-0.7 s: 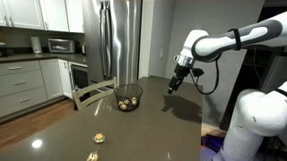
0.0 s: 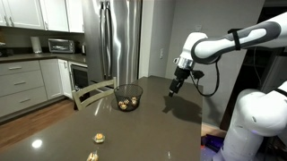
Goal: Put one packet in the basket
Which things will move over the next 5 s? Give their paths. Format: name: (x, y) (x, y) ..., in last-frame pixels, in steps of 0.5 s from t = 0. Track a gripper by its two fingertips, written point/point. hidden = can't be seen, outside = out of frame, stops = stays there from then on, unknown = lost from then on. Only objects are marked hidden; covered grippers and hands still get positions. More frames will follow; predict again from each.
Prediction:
gripper: (176, 93)/(170, 96) (175, 92)/(169, 96) (170, 94)/(167, 100) (168, 99)/(167, 109) (163, 108)/(165, 121) (150, 112)/(153, 126) (135, 117)/(138, 132) (121, 118)/(122, 135) (115, 122)/(114, 138) (110, 126)/(108, 143) (105, 127)/(103, 143)

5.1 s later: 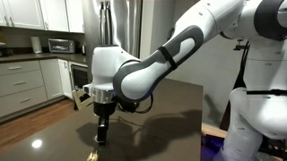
small clear-wrapped snack packet: (99, 138) (99, 138) (99, 139) (99, 137) (100, 131) (104, 119) (113, 103) (121, 95) (126, 91) (126, 88) (125, 94)
gripper: (105, 127)/(102, 144) (104, 131)/(102, 144) (103, 132)/(101, 145) (102, 137)/(101, 143) (101, 134)/(101, 137) (107, 118)/(106, 120) (115, 102)/(115, 104) (124, 95)/(124, 97) (127, 90)/(127, 92) (129, 88)/(129, 89) (126, 84)/(125, 85)

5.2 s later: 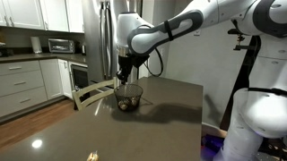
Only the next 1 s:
gripper: (126, 82)/(123, 84) (128, 77)/(122, 82) (132, 74)/(123, 80)

